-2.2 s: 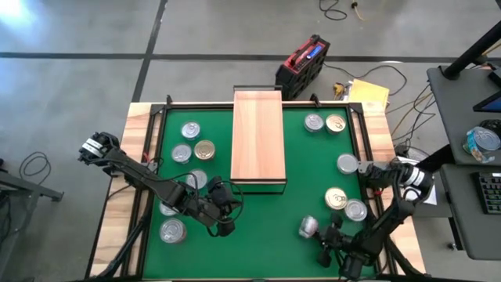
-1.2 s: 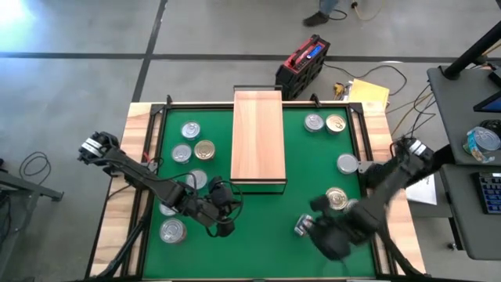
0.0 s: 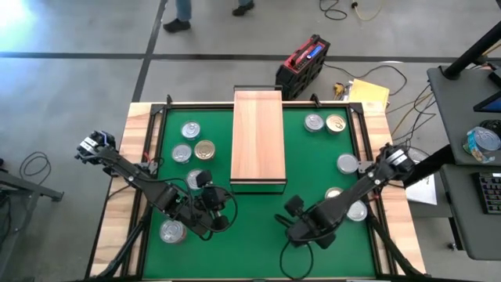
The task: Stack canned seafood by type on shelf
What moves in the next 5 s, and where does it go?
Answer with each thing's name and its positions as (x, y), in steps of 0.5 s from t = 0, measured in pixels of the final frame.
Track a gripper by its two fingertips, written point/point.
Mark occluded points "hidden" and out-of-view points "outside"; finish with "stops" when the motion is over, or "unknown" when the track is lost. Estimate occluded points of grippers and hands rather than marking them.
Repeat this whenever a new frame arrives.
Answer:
gold-lidded seafood can: hidden hidden (301, 215) (271, 116) (265, 117) (269, 115) (271, 114) stops
robot's left gripper: (234, 194)/(234, 194) (234, 193)/(234, 193) (233, 189)/(233, 189) (218, 165)/(218, 165) (214, 166)/(214, 166) (213, 161)/(213, 161) (215, 165)/(215, 165) stops
robot's right gripper: (311, 231)/(297, 215) (310, 232)/(302, 224) (303, 214)/(299, 204) (274, 116)/(276, 112) (268, 114)/(270, 112) (272, 112)/(275, 110) (273, 114)/(276, 112) (272, 112)/(276, 110) (272, 113)/(279, 111) (280, 109)/(287, 106) (287, 127)/(289, 122)

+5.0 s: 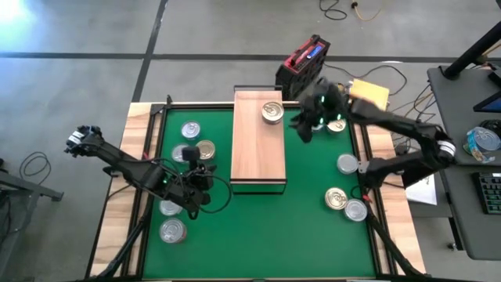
gold-lidded seafood can: (272, 112) (272, 112) (272, 109) (272, 104) stops
robot's left gripper: (216, 166)/(216, 166) (219, 163)/(219, 163) (218, 161)/(218, 161) (218, 160)/(218, 160) (218, 160)/(218, 160) (218, 160)/(218, 160) (218, 165)/(218, 165) (201, 186)/(201, 186) (195, 182)/(195, 182) (200, 184)/(200, 184) (203, 183)/(203, 183)
robot's right gripper: (287, 127)/(289, 122) (276, 127)/(276, 127) (271, 119)/(271, 119) (272, 115)/(272, 114) (273, 113)/(273, 113) (279, 119)/(279, 119) (280, 140)/(280, 140) (288, 147)/(288, 146) stops

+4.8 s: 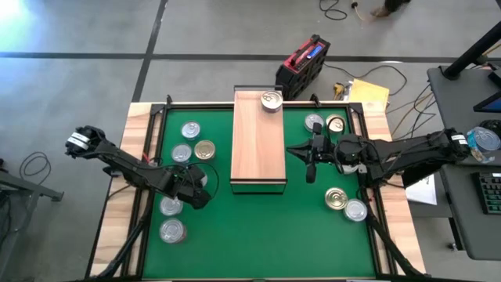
silver can with blue label: (196, 179) (204, 186) (214, 201) (220, 217) (219, 226) stops
robot's left gripper: (202, 183)/(202, 183) (210, 190)/(210, 190) (218, 208)/(218, 208) (224, 227)/(224, 227) (219, 236)/(219, 236) (221, 229)/(221, 229) (212, 227)/(212, 227) (198, 234)/(198, 234) (205, 232)/(205, 232) stops
robot's right gripper: (286, 149)/(286, 149) (286, 150)/(286, 149) (287, 153)/(287, 153) (290, 172)/(290, 172) (291, 196)/(291, 196) (279, 223)/(279, 223) (247, 229)/(247, 229) (252, 232)/(252, 232) (239, 234)/(239, 234) (233, 231)/(234, 230) (229, 230)/(236, 224)

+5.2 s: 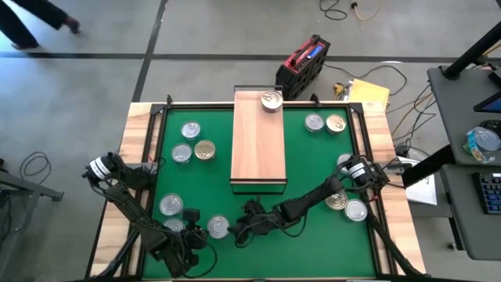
silver can with blue label: (218, 227) (218, 227) (218, 227) (218, 228) (218, 228) (229, 234) (246, 193) (255, 164) (262, 142) (271, 133) (272, 133)
robot's left gripper: (207, 233)/(207, 233) (207, 235)/(207, 235) (208, 235)/(208, 235) (208, 235)/(208, 235) (204, 253)/(204, 253) (201, 259)/(201, 259) (205, 243)/(205, 243) (211, 214)/(211, 214) (216, 202)/(216, 202) (217, 185)/(217, 185) (210, 173)/(210, 173)
robot's right gripper: (228, 228)/(236, 221) (223, 228)/(231, 220) (217, 231)/(224, 223) (218, 226)/(221, 221) (222, 231)/(225, 226) (235, 240)/(238, 235) (250, 194)/(253, 189) (263, 147)/(265, 143) (267, 142)/(269, 139) (275, 134)/(277, 134) (278, 134)/(279, 134)

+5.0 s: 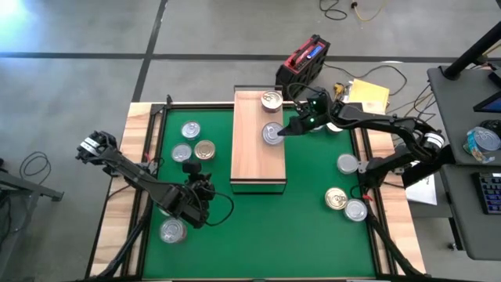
robot's right gripper: (278, 134)/(279, 134) (277, 133)/(280, 133) (276, 131)/(280, 132) (275, 130)/(281, 132) (271, 130)/(278, 132) (277, 125)/(286, 122) (271, 145)/(278, 136) (276, 150)/(276, 150) (277, 140)/(277, 140) (277, 140)/(277, 140) (261, 142)/(261, 142)

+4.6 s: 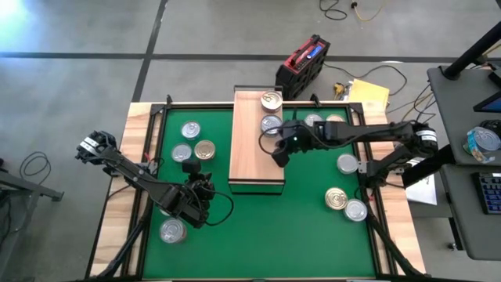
robot's right gripper: (275, 146)/(275, 146) (261, 142)/(261, 141) (266, 135)/(266, 135) (268, 133)/(268, 133) (267, 135)/(267, 135) (289, 131)/(289, 131) (284, 125)/(284, 125) (284, 124)/(284, 124) (284, 125)/(284, 125) (290, 125)/(290, 125) (292, 130)/(293, 130)

